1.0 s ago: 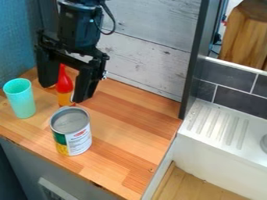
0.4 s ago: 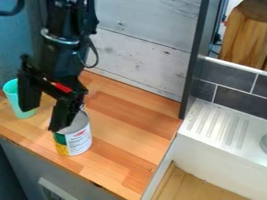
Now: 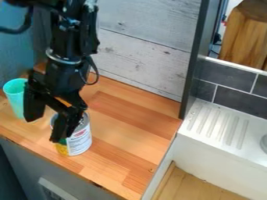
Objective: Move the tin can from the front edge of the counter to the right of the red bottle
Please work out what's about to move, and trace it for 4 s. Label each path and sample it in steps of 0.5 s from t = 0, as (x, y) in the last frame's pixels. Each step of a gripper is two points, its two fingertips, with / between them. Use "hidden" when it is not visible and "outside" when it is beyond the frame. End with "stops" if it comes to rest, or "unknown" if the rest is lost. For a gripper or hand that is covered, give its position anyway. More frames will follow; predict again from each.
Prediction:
tin can with green, yellow and white label: (71, 131) (71, 131) (71, 131) (75, 129) (90, 116) (106, 104) (110, 101) stops
black robot gripper: (35, 120)/(60, 140) (34, 126)/(58, 144) (32, 133)/(56, 148) (36, 134)/(59, 147) (59, 117)/(81, 128) (81, 99)/(104, 109) (62, 84)/(85, 95) (32, 69)/(55, 83) (2, 54)/(26, 70)

